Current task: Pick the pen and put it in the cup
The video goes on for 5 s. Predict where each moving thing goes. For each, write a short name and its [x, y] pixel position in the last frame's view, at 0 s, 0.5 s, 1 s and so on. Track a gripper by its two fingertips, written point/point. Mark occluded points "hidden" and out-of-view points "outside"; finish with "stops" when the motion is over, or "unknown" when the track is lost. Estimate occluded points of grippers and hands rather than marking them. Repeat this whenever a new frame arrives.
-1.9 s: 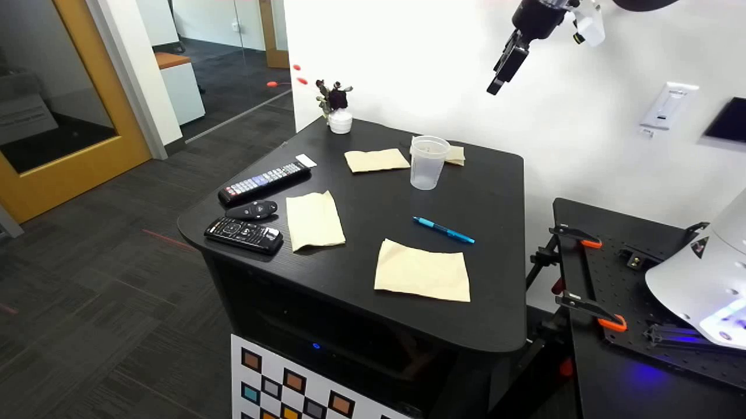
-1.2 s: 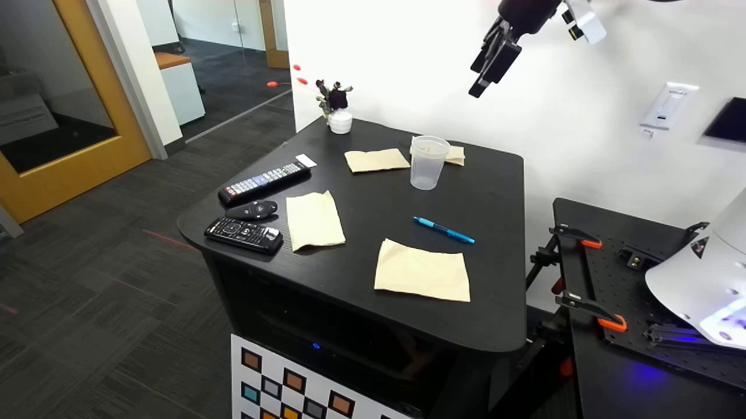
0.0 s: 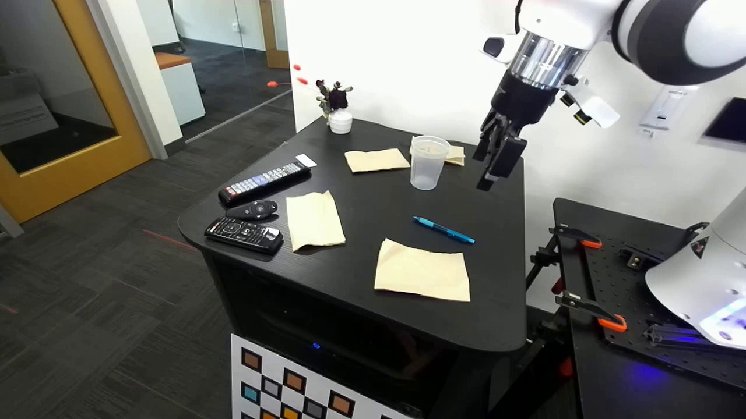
blue pen: [444, 229] [444, 229] [444, 229] [444, 229] [444, 229] [443, 229] [439, 217] [426, 170] [422, 126] [423, 125] [427, 116]
gripper: [476, 159]/[481, 186] [464, 189]/[462, 217] [462, 202]/[454, 228] [449, 207]/[437, 231] [432, 212]/[420, 231] [420, 216]/[415, 222] [414, 208]/[412, 211] [399, 152]/[397, 154] [394, 104]/[392, 106] [396, 105]/[394, 107] [408, 90]/[404, 92]

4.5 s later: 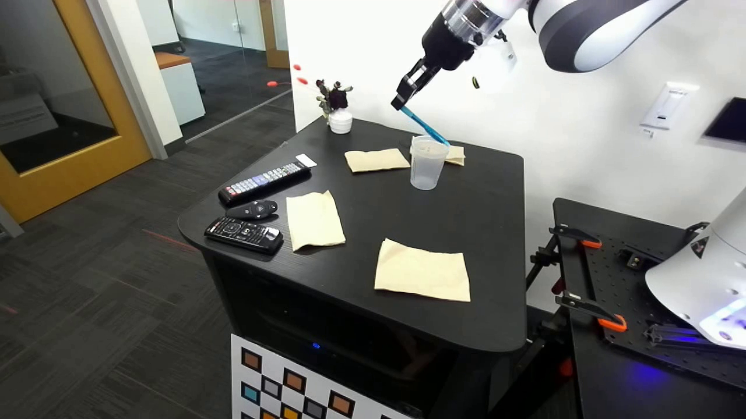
blue pen: [423, 125] [427, 116] [439, 116] hidden hidden hidden hidden hidden hidden hidden hidden
gripper: [397, 103]/[395, 105] [409, 91]/[405, 93] [426, 89]/[421, 91] [446, 74]/[441, 75] [438, 75]/[433, 76] [441, 89]/[436, 90] [444, 87]/[439, 88] [439, 79]/[434, 79] [433, 82]/[428, 82] [428, 94]/[424, 94] [426, 104]/[422, 104]

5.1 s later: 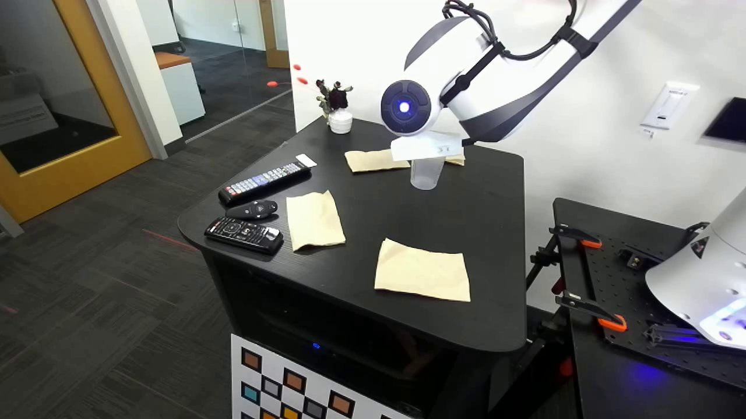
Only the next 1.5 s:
gripper: [426, 105]/[422, 106] [428, 118]/[422, 119] [438, 119]/[412, 124] [445, 112]/[408, 118]

